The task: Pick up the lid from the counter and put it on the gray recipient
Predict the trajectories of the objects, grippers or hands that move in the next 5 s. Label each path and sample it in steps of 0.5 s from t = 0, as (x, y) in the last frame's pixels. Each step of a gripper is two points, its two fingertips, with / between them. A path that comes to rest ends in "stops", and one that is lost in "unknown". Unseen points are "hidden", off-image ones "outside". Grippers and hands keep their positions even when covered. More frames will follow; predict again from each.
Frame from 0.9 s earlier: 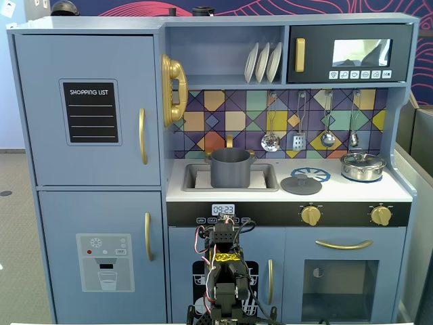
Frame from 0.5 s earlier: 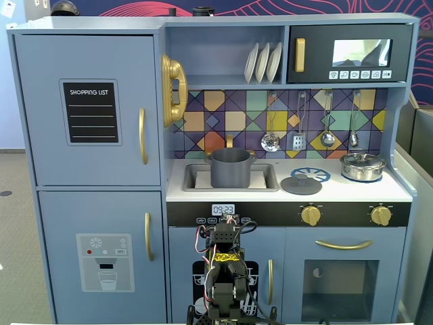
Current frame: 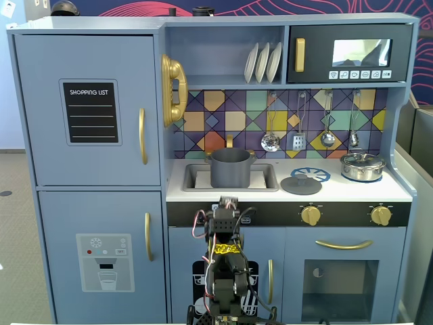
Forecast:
gray pot lid: (301, 185) (301, 185) (301, 185) (301, 185) (301, 185) (301, 185) (304, 184) (300, 173) (279, 146) (242, 146) (233, 149)
black robot gripper: (229, 217)/(223, 217) (255, 189)/(244, 187) (283, 180)/(268, 179) (300, 183)/(285, 183) (308, 183)/(293, 182) (312, 181)/(298, 180) (307, 178)/(299, 178) (301, 168)/(294, 167) (282, 142)/(274, 141) (245, 142)/(237, 141) (236, 143)/(228, 143)

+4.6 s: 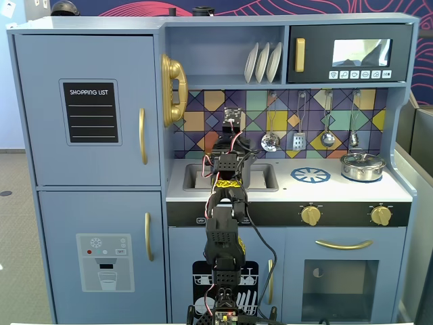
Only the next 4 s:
black robot gripper: (237, 142)/(229, 142) (236, 144)/(228, 144) (235, 146)/(227, 146) (238, 148)/(227, 148) (242, 149)/(228, 148) (240, 170)/(227, 169) (231, 221)/(225, 221) (228, 234)/(223, 234) (228, 234)/(223, 234)

